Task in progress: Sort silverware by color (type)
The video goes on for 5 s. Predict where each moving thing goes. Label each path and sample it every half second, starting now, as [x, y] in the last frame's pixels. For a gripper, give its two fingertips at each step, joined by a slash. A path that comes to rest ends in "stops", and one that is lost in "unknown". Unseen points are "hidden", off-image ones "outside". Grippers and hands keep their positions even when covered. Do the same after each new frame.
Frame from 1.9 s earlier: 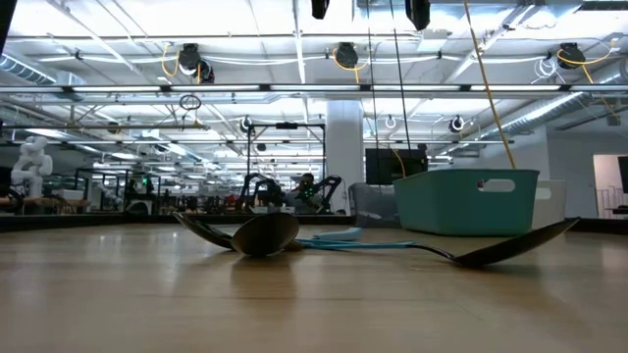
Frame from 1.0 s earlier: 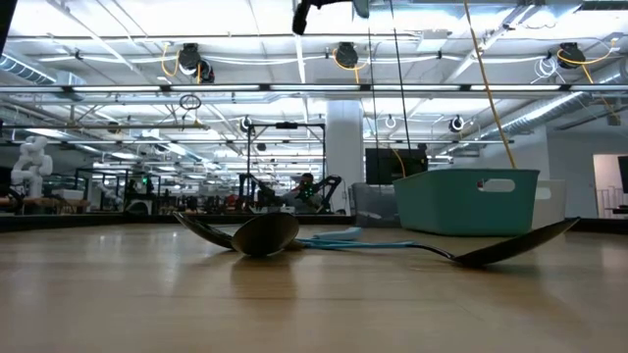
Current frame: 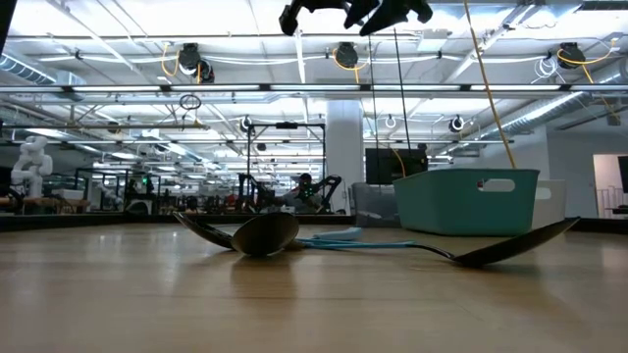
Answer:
spoon with grey-white handle: [354, 15] [353, 16] [353, 17] [353, 18] [371, 23] [414, 32] [449, 68] [468, 110] [483, 150] [491, 165] hidden
robot's left gripper: [350, 3]/[351, 1] [349, 7]/[350, 5] [349, 8]/[350, 6] [353, 7]/[355, 4] [323, 37]/[337, 17] [284, 56]/[295, 43] [285, 61]/[296, 49] [285, 71]/[295, 60] [289, 68]/[299, 56] [295, 72]/[307, 59] [299, 69]/[312, 56]
robot's right gripper: [348, 27]/[362, 34] [353, 30]/[358, 33] [351, 30]/[365, 35] [354, 33]/[358, 35] [360, 29]/[364, 32] [420, 41]/[425, 42] [468, 74]/[474, 74] [485, 122]/[491, 122] [498, 162]/[504, 162] [511, 177]/[517, 176] [513, 189]/[519, 189]

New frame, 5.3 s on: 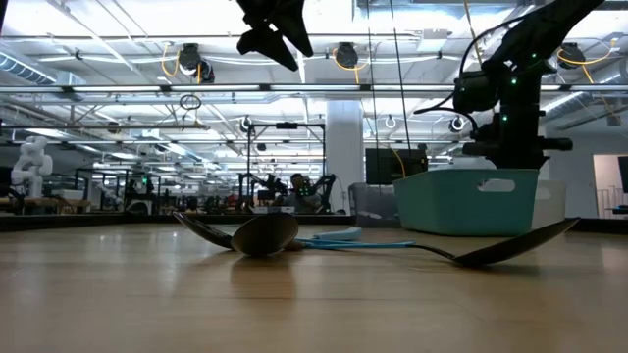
robot's left gripper: [299, 69]/[311, 56] [304, 66]/[318, 51] [306, 64]/[320, 49] [302, 67]/[316, 52] [289, 73]/[299, 61] [278, 82]/[287, 69] [258, 105]/[260, 91] [252, 121]/[254, 99] [259, 175]/[249, 157] [262, 160]/[256, 154] [264, 175]/[256, 173]
robot's right gripper: [510, 194]/[516, 193] [510, 199]/[517, 198] [509, 199]/[517, 198] [501, 188]/[517, 188] [489, 151]/[506, 154] [481, 133]/[498, 141] [484, 118]/[501, 129] [473, 97]/[486, 112] [488, 58]/[497, 81] [504, 49]/[509, 74] [499, 53]/[502, 76]

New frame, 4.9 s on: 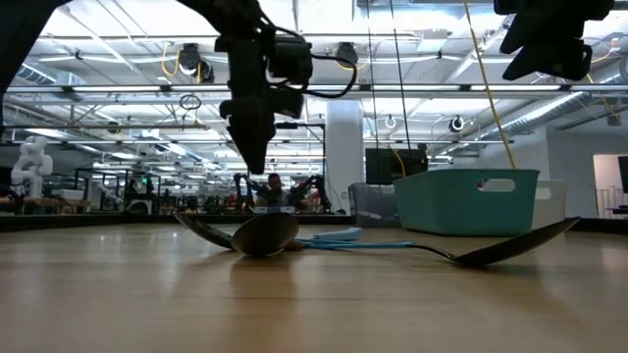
spoon with blue handle: hidden hidden hidden hidden [265, 216] [299, 161] [355, 74] [395, 31] [417, 8] [428, 3] [438, 15]
robot's left gripper: [262, 174]/[257, 173] [268, 194]/[256, 192] [252, 223]/[243, 225] [259, 232]/[251, 235] [252, 235]/[252, 235] [311, 174]/[311, 174] [367, 68]/[367, 68] [400, 16]/[400, 15] outside outside outside
robot's right gripper: [503, 51]/[506, 75] [490, 61]/[495, 81] [494, 68]/[499, 87] [494, 66]/[499, 85] [500, 56]/[505, 79] [495, 48]/[501, 73] [459, 40]/[467, 60] [429, 6]/[436, 22] [427, 6]/[437, 26] [425, 19]/[433, 34] [431, 32]/[432, 33]

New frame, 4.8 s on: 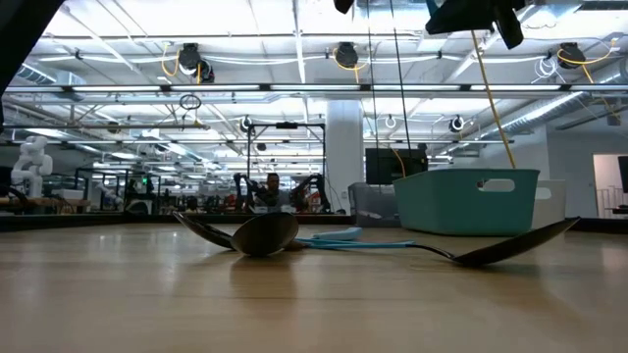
spoon with blue handle: [432, 3] [449, 32] [465, 62] [479, 94] [476, 125] [463, 100] [450, 75] [443, 62] [439, 55] stops
robot's left gripper: outside outside outside outside [405, 0]/outside [399, 15]/outside [400, 57]/[409, 34] [397, 70]/[407, 38] [401, 78]/[404, 42] [417, 72]/[422, 38] [425, 57]/[426, 55]
robot's right gripper: [427, 27]/[429, 30] [446, 34]/[446, 35] [501, 59]/[501, 59] [503, 104]/[504, 105] [493, 138]/[494, 138] [464, 105]/[464, 106] [450, 64]/[451, 65] [448, 43]/[448, 44] [450, 38]/[451, 39] [452, 45]/[453, 45] [456, 55]/[456, 56]

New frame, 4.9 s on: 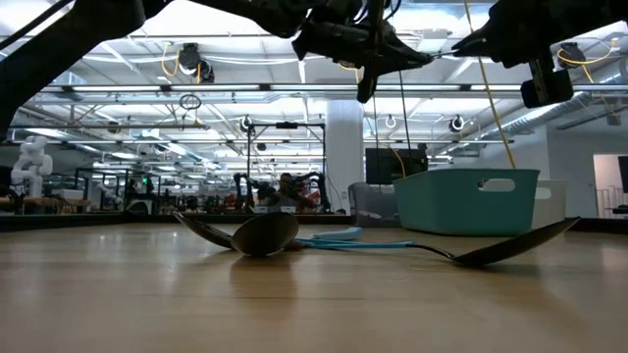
spoon with blue handle: [442, 55] [444, 60] [431, 61] [395, 44] [379, 32] [383, 29] stops
robot's left gripper: [424, 59]/[426, 54] [425, 61]/[425, 60] [403, 55]/[403, 55] [377, 37]/[377, 36] [342, 18]/[342, 17] [340, 12]/[341, 11] [340, 13]/[341, 12] [341, 12]/[343, 11] [342, 10]/[343, 9] [341, 9]/[343, 8] [344, 11]/[353, 3]
robot's right gripper: [454, 49]/[454, 50] [453, 46]/[460, 64] [458, 47]/[470, 80] [463, 40]/[473, 72] outside/[443, 7] [414, 16]/[425, 22] [418, 36]/[429, 42] [416, 47]/[424, 50] [413, 50]/[419, 53] stops

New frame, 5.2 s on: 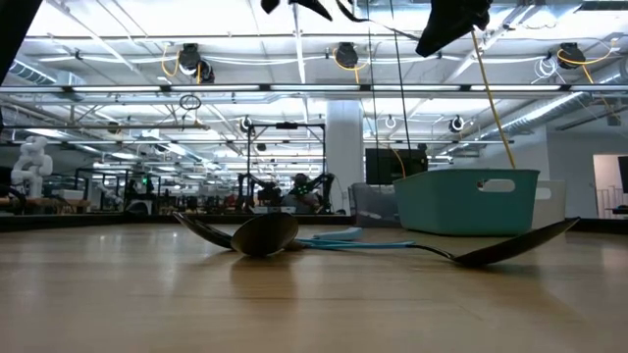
spoon with blue handle: [383, 26] [413, 53] [451, 114] [477, 145] [480, 165] hidden hidden hidden hidden hidden hidden
robot's left gripper: [335, 16]/[352, 0] [300, 11]/outside [295, 31]/[310, 21] [292, 37]/[307, 27] [292, 37]/[307, 27] [293, 39]/[307, 31] [292, 40]/[306, 31] [291, 41]/[306, 32] [288, 44]/[301, 35] [280, 29]/[289, 13] [274, 36]/[277, 16]
robot's right gripper: [419, 52]/[423, 54] [452, 69]/[457, 72] [503, 121]/[509, 123] [531, 143]/[537, 145] [517, 160]/[525, 162] [503, 167]/[511, 169] [497, 178]/[506, 180] [486, 172]/[502, 175] [440, 109]/[457, 117] [453, 46]/[464, 63] [472, 16]/[477, 40]

